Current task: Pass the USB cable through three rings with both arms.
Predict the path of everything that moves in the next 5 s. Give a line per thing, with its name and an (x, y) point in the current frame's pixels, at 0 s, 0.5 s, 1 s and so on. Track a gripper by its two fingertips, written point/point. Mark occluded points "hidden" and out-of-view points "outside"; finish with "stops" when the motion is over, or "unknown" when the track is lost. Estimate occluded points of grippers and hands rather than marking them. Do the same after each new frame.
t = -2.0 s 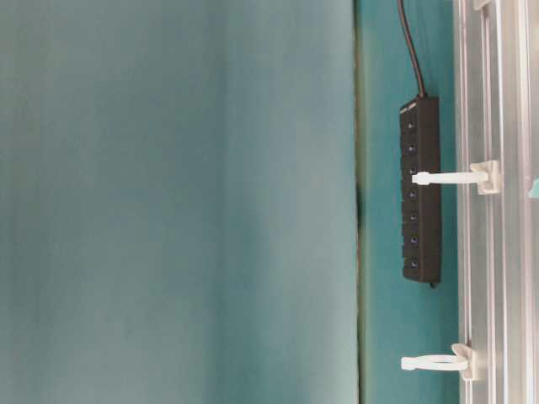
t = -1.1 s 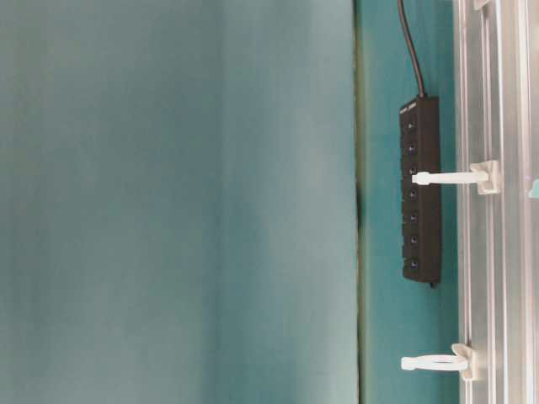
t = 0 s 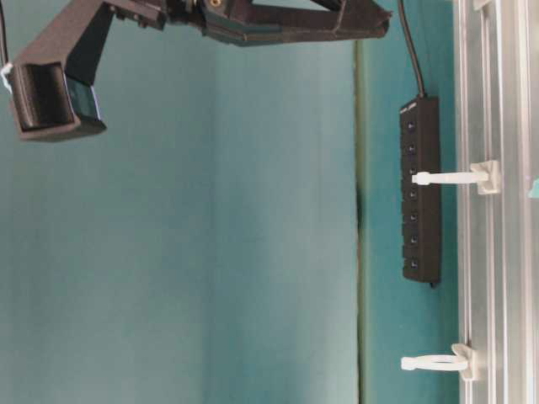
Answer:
right gripper: (391, 15)/(386, 29) (429, 12)/(384, 42) (427, 15)/(417, 32) (480, 42)/(461, 61) (528, 44)/(495, 75) (537, 41)/(516, 76) (537, 42)/(537, 74) (537, 40)/(537, 74) (537, 42)/(537, 76) (537, 46)/(537, 73) (537, 72)/(537, 82)

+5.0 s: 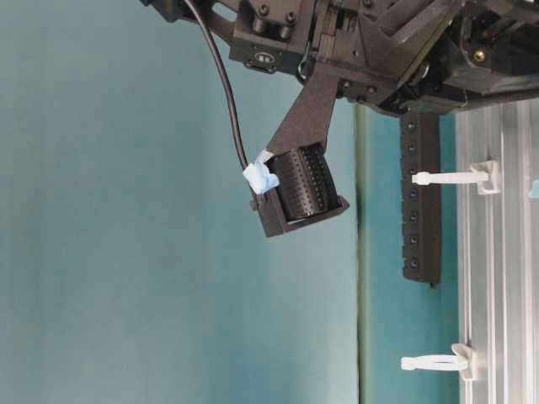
black USB cable: hidden hidden hidden hidden (402, 46) hidden hidden hidden hidden (455, 13) (451, 13)
right gripper: (537, 72)/(537, 82) (537, 74)/(537, 82) (537, 51)/(537, 58) (477, 17)/(473, 21) (418, 0)/(411, 2) outside outside outside outside outside outside

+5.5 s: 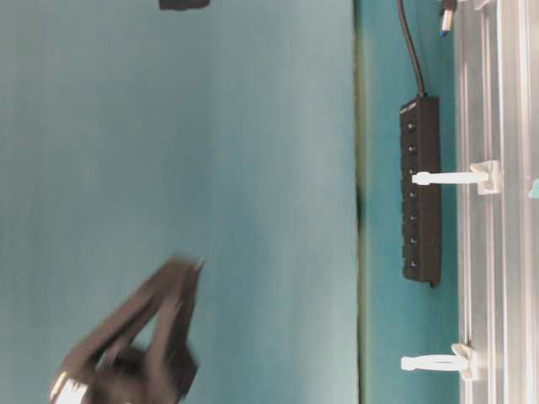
black USB cable: (447, 13) (443, 15) (439, 17) (435, 18) (437, 16) (439, 14) (441, 12) (440, 14) (449, 38) (403, 42) (396, 48)
right gripper: outside outside outside outside outside outside outside outside outside (394, 0)/(367, 2) (423, 30)/(384, 46)
left gripper: (199, 263)/(179, 259) (274, 194)/(256, 190) (348, 124)/(334, 120) (423, 55)/(412, 51) (438, 37)/(425, 35) (453, 19)/(438, 19) (464, 5)/(449, 7) (461, 9)/(452, 6) (470, 52)/(462, 48) (416, 68)/(408, 64) (407, 76)/(399, 71)

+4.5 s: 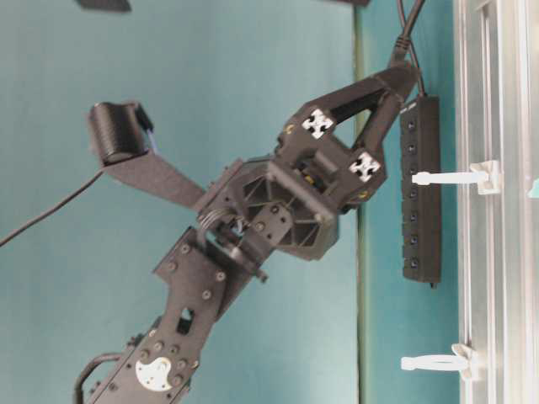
black USB cable: (403, 42) (396, 48) (398, 50) (401, 55) (414, 63) (446, 80) (461, 96) (455, 115) (453, 119) stops
right gripper: (394, 0)/(367, 2) (423, 30)/(384, 46) (429, 43)/(403, 55) (422, 57)/(408, 65) (431, 65)/(424, 72) (465, 65)/(458, 73) (481, 92)/(475, 101) (474, 131)/(467, 140) (472, 138)/(465, 148) (472, 142)/(465, 152) (472, 145)/(464, 155)
left gripper: (415, 68)/(408, 64) (407, 76)/(399, 71) (407, 82)/(400, 77) (405, 93)/(396, 87) (372, 148)/(362, 141) (289, 276)/(276, 267) (290, 287)/(275, 277) (314, 306)/(296, 292) (397, 266)/(370, 263) (430, 243)/(407, 240) (451, 223)/(435, 218)

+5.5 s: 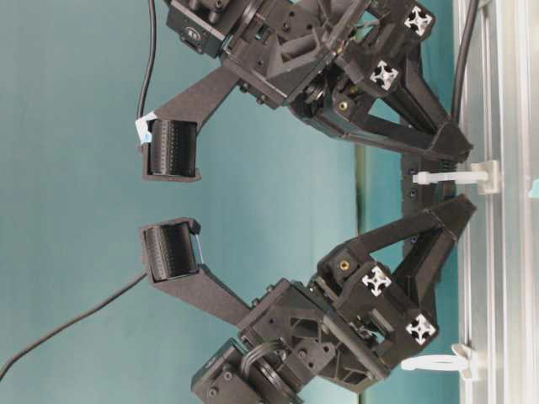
black USB cable: (454, 120) (454, 121) (443, 135) (446, 151) (442, 167) (442, 167) (442, 167) (443, 167) (450, 176) (462, 174) (469, 171)
right gripper: (472, 148)/(464, 158) (471, 149)/(463, 160) (494, 135)/(441, 145) (462, 155)/(440, 165) (395, 227)/(387, 223) (396, 249)/(384, 249) (390, 255)/(381, 261) (392, 261)/(383, 268) (415, 275)/(408, 282) (442, 271)/(438, 280) (466, 268)/(463, 277)
left gripper: (472, 204)/(463, 197) (469, 205)/(461, 198) (451, 243)/(443, 237) (413, 284)/(405, 278) (364, 287)/(356, 279) (365, 289)/(357, 280) (363, 288)/(356, 280) (366, 291)/(357, 283) (337, 360)/(324, 347) outside outside

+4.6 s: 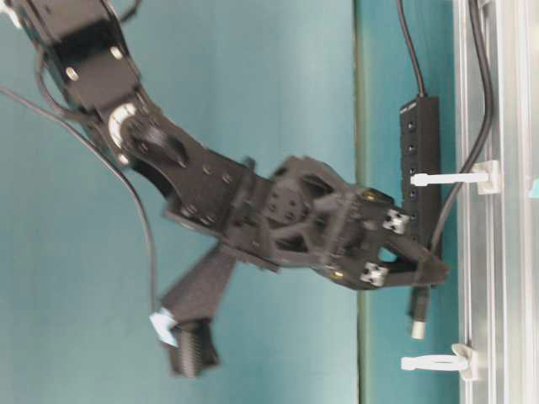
black USB cable: (464, 173) (470, 171) (469, 177) (466, 179) (463, 180) (462, 183) (463, 193) (466, 202) (468, 206) stops
right gripper: (447, 270)/(443, 279) (470, 268)/(467, 277) (470, 278)/(467, 287) (463, 282)/(459, 291) (454, 285)/(450, 294) (456, 290)/(451, 300) (461, 306)/(457, 316) (461, 331)/(456, 340) (460, 350)/(453, 360) stops

